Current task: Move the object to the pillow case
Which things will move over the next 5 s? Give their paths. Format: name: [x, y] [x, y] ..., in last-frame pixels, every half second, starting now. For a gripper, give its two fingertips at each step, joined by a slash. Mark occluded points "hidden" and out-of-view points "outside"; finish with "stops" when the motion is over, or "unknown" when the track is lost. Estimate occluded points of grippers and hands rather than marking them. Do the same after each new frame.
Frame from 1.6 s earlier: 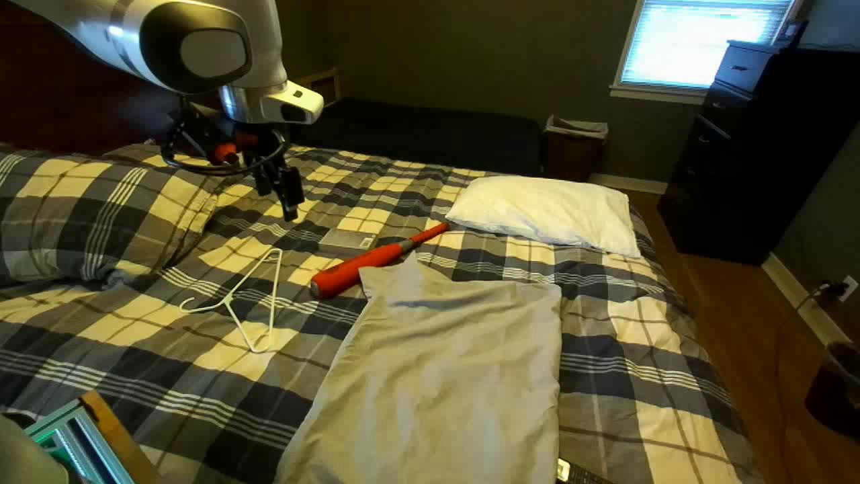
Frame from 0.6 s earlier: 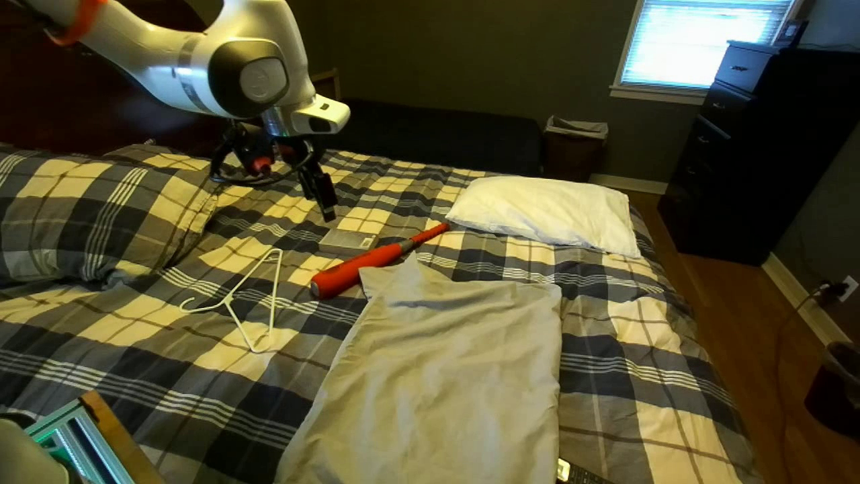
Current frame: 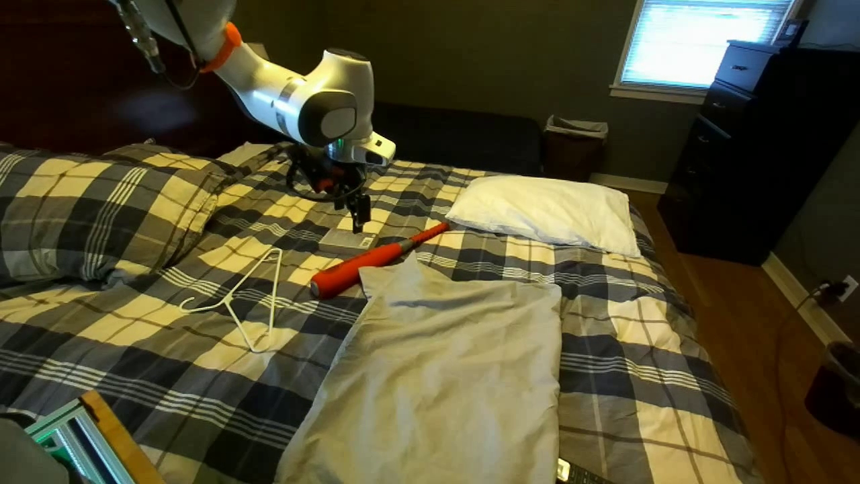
red toy baseball bat: [374, 262] [374, 262] [374, 262] [374, 262] [374, 262] [374, 262] [373, 259] [373, 255] [372, 251] [364, 236] [367, 211]
gripper: [359, 232]/[341, 211] [382, 232]/[361, 214] [401, 246]/[375, 233] [397, 253]/[372, 240] [407, 251]/[383, 240] [395, 254]/[371, 245] [388, 262]/[370, 254] [385, 260]/[372, 255] [385, 249]/[371, 244] [372, 235]/[357, 231] [386, 202]/[369, 202]

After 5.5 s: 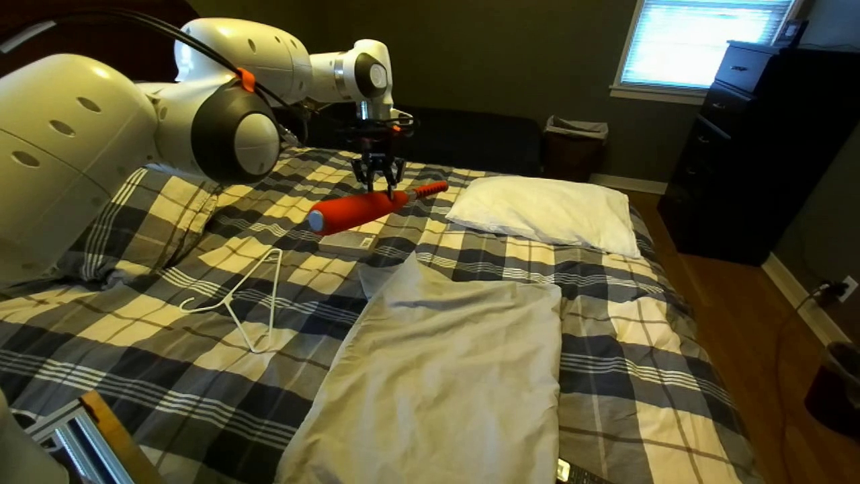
red toy baseball bat: [372, 207] [390, 191] [387, 195] [384, 201] [390, 207] [418, 232] [418, 298] [428, 325] [438, 352] [444, 363] [448, 364]
gripper: [392, 199]/[375, 199] [410, 181]/[393, 182] [412, 183]/[393, 186] [413, 190]/[392, 193] [418, 194]/[396, 198] [444, 209]/[420, 214] [443, 275]/[417, 277] [445, 283]/[419, 286] [460, 324]/[434, 328] [465, 351]/[440, 353] [474, 363]/[450, 366]

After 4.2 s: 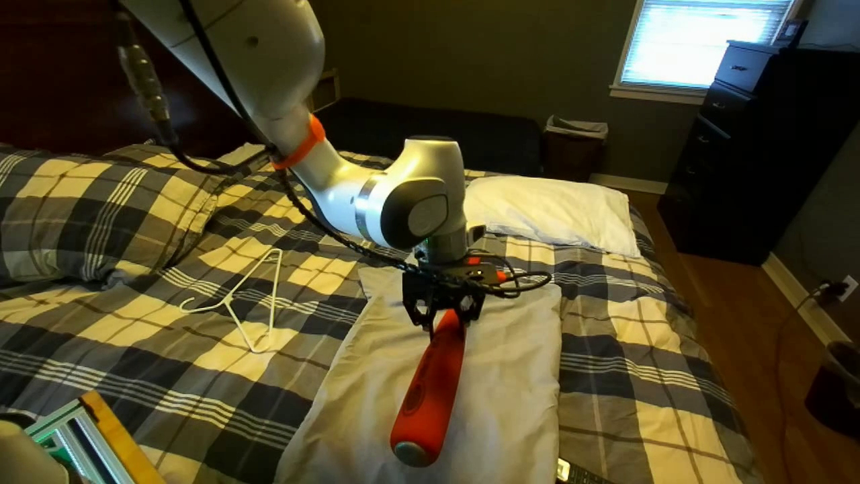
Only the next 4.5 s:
red toy baseball bat: [442, 363] [446, 363] [449, 364] [452, 364] [443, 361] [432, 369] [432, 378] [435, 381] [439, 384] [447, 395]
gripper: [461, 337]/[435, 340] [469, 357]/[445, 360] [474, 360]/[450, 364] [468, 344]/[446, 349] [463, 334]/[442, 338] [446, 348]/[424, 350] [450, 352]/[428, 357] [443, 358]/[422, 365] [456, 355]/[434, 361] [466, 355]/[431, 364]

